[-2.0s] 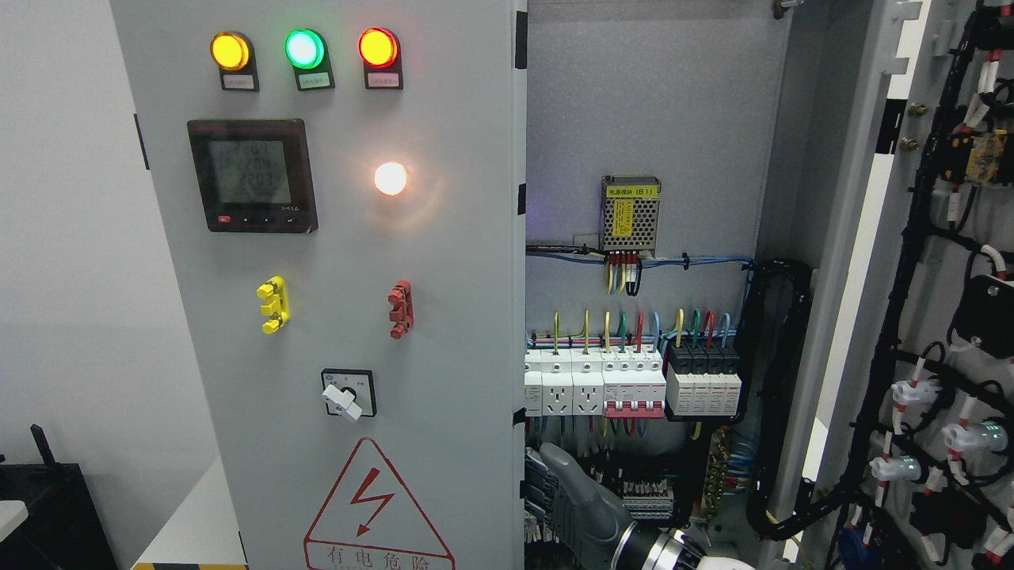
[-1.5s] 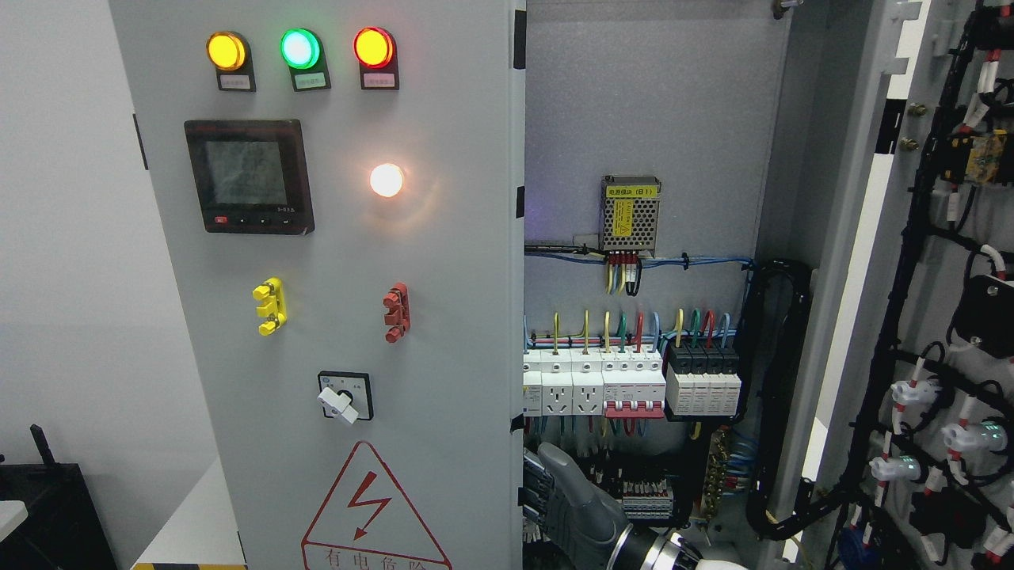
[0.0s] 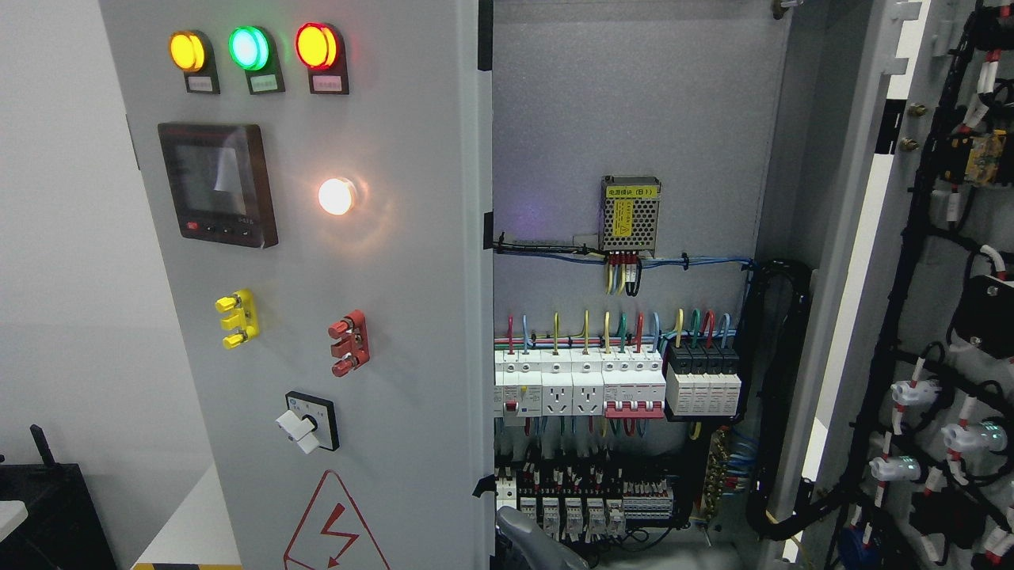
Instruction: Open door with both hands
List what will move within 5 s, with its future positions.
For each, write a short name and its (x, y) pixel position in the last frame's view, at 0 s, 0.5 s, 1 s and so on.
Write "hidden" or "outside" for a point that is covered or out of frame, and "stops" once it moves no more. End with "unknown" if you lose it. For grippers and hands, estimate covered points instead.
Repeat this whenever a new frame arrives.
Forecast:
grey cabinet door with meter and lamps: (320, 275) (301, 275) (282, 275) (230, 275) (164, 272) (125, 281) (105, 296) (100, 306) stops

